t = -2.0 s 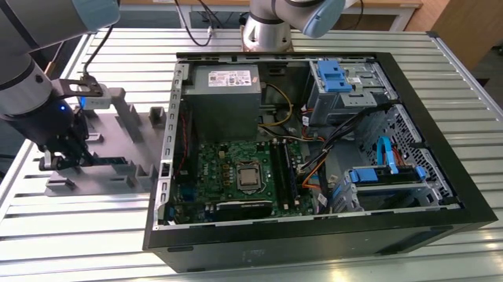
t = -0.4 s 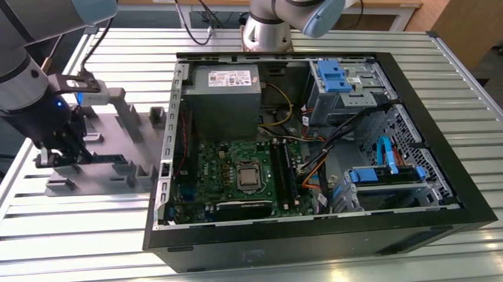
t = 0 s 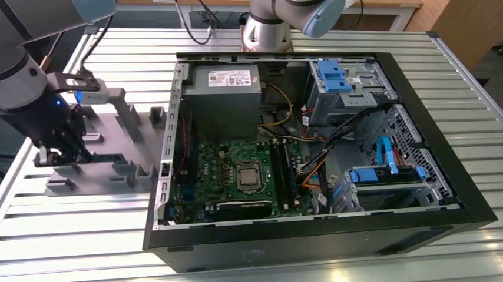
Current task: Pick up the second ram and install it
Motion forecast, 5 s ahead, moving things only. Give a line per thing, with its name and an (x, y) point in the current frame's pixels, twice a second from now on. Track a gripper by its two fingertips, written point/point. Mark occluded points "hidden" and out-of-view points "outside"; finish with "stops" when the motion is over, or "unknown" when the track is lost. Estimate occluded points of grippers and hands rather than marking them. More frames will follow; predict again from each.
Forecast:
RAM stick: (83, 159) (82, 158) (82, 157) (81, 156) (81, 155) (80, 155) (79, 153) (78, 152) stops
gripper: (87, 160)/(87, 162) (86, 159)/(86, 161) (86, 158)/(85, 160) (85, 157)/(85, 159) (85, 157)/(84, 159) (84, 156)/(83, 157) (83, 155)/(82, 156) (81, 153)/(81, 155) (80, 152)/(79, 154) stops

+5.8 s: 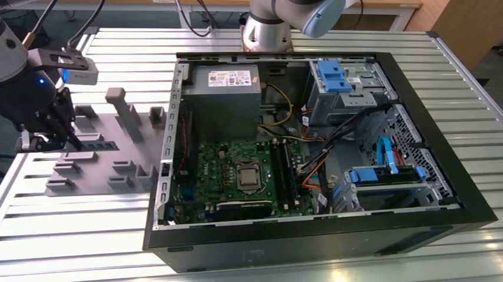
RAM stick: (75, 147) (74, 147) (74, 146) (73, 145) (72, 143) (71, 141) (70, 140) (69, 138) (68, 137) stops
gripper: (77, 149)/(77, 151) (77, 149)/(77, 151) (77, 148)/(76, 150) (75, 147)/(75, 149) (74, 145)/(73, 147) (72, 143)/(71, 145) (71, 141)/(70, 144) (70, 141)/(69, 143) (69, 139)/(68, 141) stops

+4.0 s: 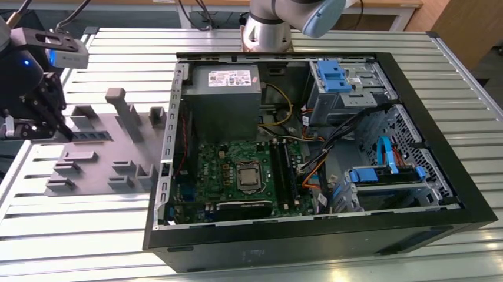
RAM stick: (68, 137) (67, 136) (66, 135) (65, 133) (64, 132) (62, 129) (61, 127) (59, 125) (57, 123) (55, 121) (54, 119)
gripper: (69, 139)/(68, 141) (68, 138)/(67, 140) (67, 137)/(66, 139) (65, 136)/(65, 138) (64, 134)/(63, 136) (62, 132)/(61, 134) (60, 130)/(59, 132) (58, 128)/(57, 130) (57, 126)/(56, 128) (55, 124)/(54, 126) (53, 122)/(52, 124)

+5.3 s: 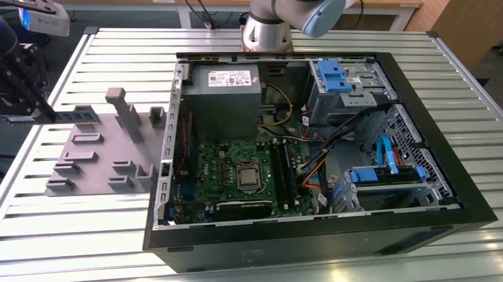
RAM stick: (53, 118) (51, 116) (49, 114) (47, 112) (45, 110) (43, 108) (41, 106) (39, 103) (37, 101) stops
gripper: (52, 121)/(51, 123) (50, 119)/(49, 121) (48, 117)/(47, 119) (46, 115)/(45, 117) (45, 113)/(44, 115) (43, 111)/(42, 113) (41, 109)/(40, 111) (39, 107)/(38, 109) (37, 105)/(36, 107) stops

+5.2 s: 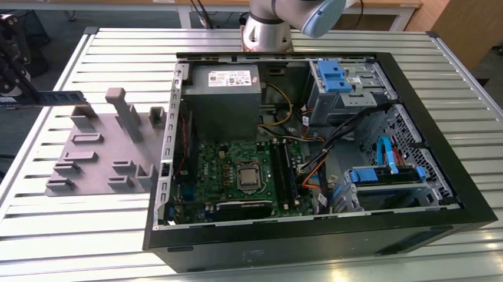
RAM stick: (36, 99) (38, 99) (40, 99) (42, 99) (45, 99) (48, 99) (52, 99) (55, 99) (59, 99) stops
gripper: (36, 103)/(35, 105) (38, 103)/(37, 105) (40, 103)/(39, 105) (42, 103)/(41, 105) (46, 103)/(44, 105) (49, 103)/(48, 105) (52, 103)/(51, 105) (56, 103)/(55, 105) (60, 103)/(59, 105) stops

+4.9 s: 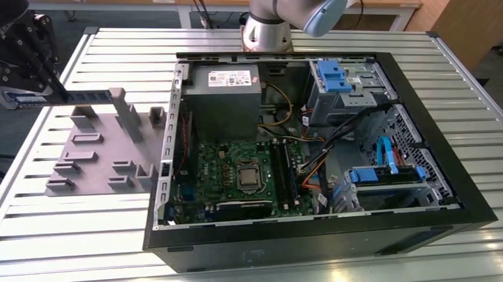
RAM stick: (63, 98) (62, 97) (62, 97) (63, 97) (66, 97) (70, 97) (73, 97) (75, 96) (78, 96) (80, 96) (83, 96)
gripper: (64, 102)/(63, 105) (63, 101)/(62, 103) (63, 101)/(62, 103) (63, 101)/(62, 103) (66, 101)/(65, 103) (70, 101)/(69, 103) (74, 101)/(73, 103) (76, 101)/(75, 103) (79, 101)/(78, 103) (81, 101)/(80, 103) (85, 101)/(84, 103)

